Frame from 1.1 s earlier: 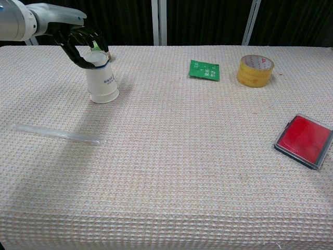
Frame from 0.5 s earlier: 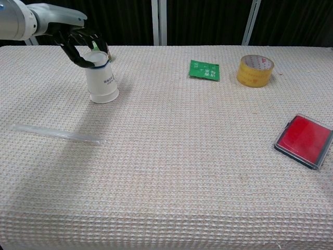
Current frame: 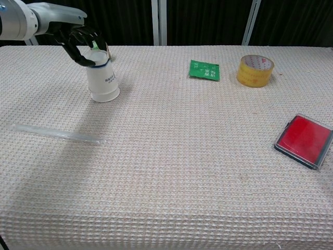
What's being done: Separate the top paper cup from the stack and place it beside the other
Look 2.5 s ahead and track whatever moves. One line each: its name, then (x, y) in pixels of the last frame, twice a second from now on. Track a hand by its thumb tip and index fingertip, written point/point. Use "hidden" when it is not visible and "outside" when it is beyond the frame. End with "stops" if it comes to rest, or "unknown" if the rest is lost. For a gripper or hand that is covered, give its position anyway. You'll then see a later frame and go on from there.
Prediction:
white paper cup with blue stripe: (101, 73) (94, 48) (103, 51) (124, 80) (134, 84) (132, 84)
black five-fingered robot hand: (95, 64)/(106, 51) (84, 38)/(94, 20) (91, 42)/(106, 19) (116, 74)/(132, 57) (128, 78)/(142, 62) (127, 77)/(137, 62)

